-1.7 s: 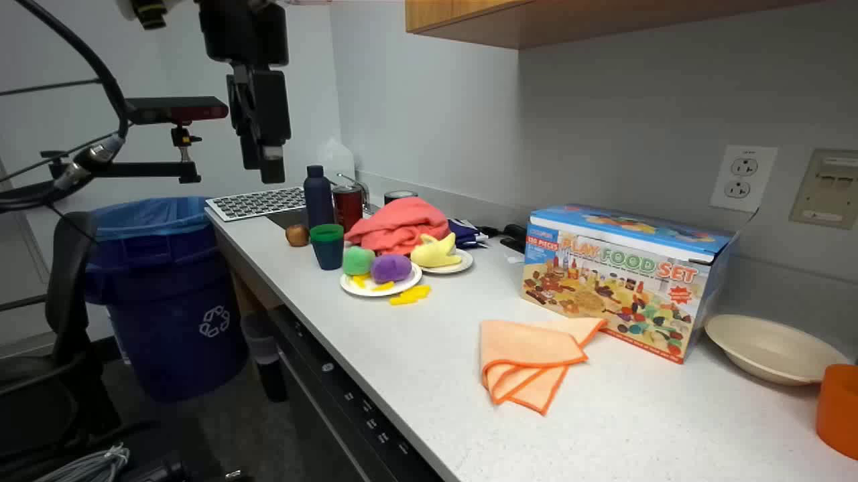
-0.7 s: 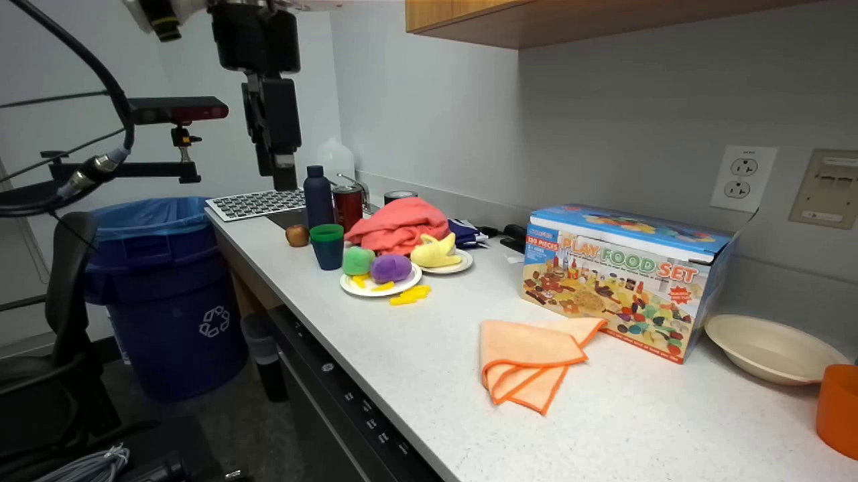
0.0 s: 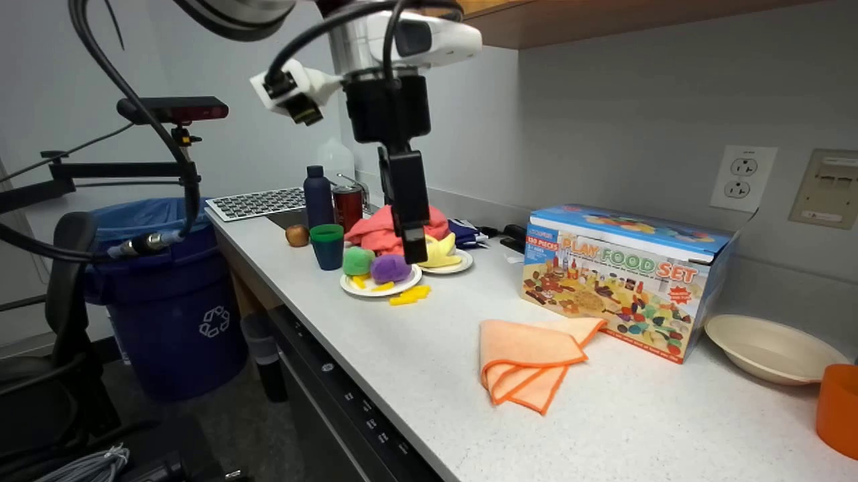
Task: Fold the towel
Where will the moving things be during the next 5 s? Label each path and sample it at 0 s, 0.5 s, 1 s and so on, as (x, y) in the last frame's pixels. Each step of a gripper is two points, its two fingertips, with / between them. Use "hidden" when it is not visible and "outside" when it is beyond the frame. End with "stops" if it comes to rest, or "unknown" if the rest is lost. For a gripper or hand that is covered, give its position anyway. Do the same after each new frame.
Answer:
gripper: (419, 261)/(407, 237) (438, 279)/(422, 255) (453, 294)/(413, 285) (513, 306)/(462, 308) (489, 325)/(440, 313) (493, 316)/(442, 307) (498, 316)/(446, 309) (520, 340)/(456, 339) (509, 339)/(453, 342) (533, 338)/(475, 344) (532, 347)/(473, 351)

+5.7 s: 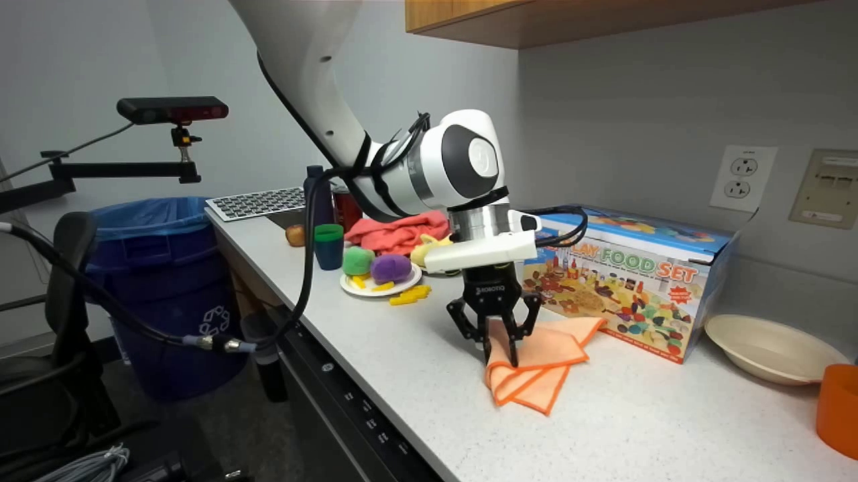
orange towel: (535, 359) (545, 347) (558, 331) (569, 335) (580, 338) (589, 341) (592, 341) stops
gripper: (517, 364)/(491, 365) (522, 337)/(519, 337) (555, 319)/(553, 319) (572, 325)/(570, 325) (600, 319)/(598, 318) (624, 328)/(596, 323) (632, 323)/(575, 314) (570, 331)/(517, 332) (576, 320)/(523, 333) (586, 319)/(534, 336) (600, 318)/(551, 333)

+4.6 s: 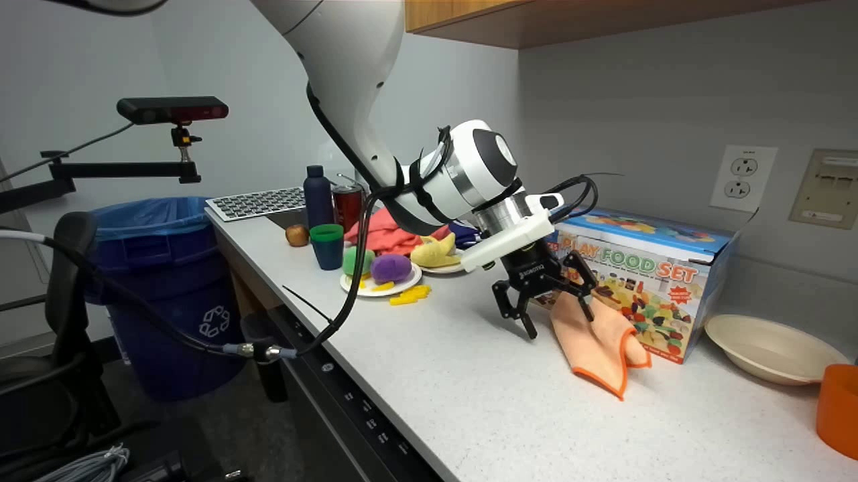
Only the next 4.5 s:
orange towel: (597, 340) (597, 340) (606, 342) (584, 335) (537, 316) (508, 304) (506, 315) (502, 334) (497, 353) (493, 368)
gripper: (589, 319)/(537, 336) (599, 320)/(556, 334) (586, 330)/(574, 334) (562, 334)/(561, 335) (509, 312)/(507, 313) (484, 289)/(483, 289) (484, 305)/(483, 305) (485, 312)/(483, 313) (496, 319)/(468, 322) (511, 310)/(447, 312)

